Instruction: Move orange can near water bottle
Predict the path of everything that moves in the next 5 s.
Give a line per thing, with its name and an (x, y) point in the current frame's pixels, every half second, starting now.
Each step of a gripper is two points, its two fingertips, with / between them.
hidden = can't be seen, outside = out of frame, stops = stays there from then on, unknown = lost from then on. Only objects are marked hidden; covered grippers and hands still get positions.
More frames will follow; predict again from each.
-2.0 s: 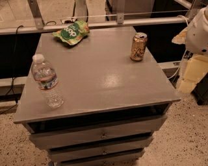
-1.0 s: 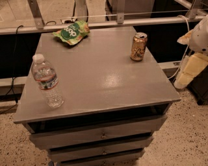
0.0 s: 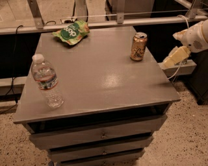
orange soda can: (139, 47) (139, 47) (138, 46) (138, 44) (137, 43) (141, 34) (140, 34) (127, 33) (113, 36) (99, 39) (92, 45)
robot gripper with yellow fingers: (162, 67)/(173, 35) (148, 61)/(161, 34) (140, 56)/(151, 34) (134, 50)/(142, 33) (128, 45)/(133, 33) (131, 35)/(134, 24) (131, 35)/(134, 24) (118, 35)/(121, 24) (104, 37)/(107, 26) (90, 40)/(92, 28) (83, 47)/(85, 34)

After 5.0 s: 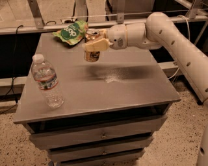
orange soda can: (92, 45) (91, 53) (89, 59) (86, 65) (84, 65) (79, 65) (69, 68) (69, 72) (68, 75) (69, 78) (72, 79)
robot gripper with yellow fingers: (83, 47)/(85, 34) (82, 55)/(84, 41) (82, 63)/(82, 48) (79, 70)/(76, 56) (77, 70)/(73, 57) (73, 70)/(68, 57) (62, 73)/(58, 60) (62, 77)/(57, 63) (63, 80)/(56, 66) (67, 85)/(55, 67) (77, 90)/(55, 62)

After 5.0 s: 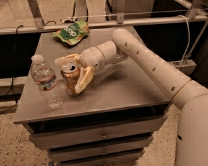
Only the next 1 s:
robot gripper with yellow fingers: (77, 90)/(55, 62) (93, 89)/(71, 56) (110, 88)/(87, 51)

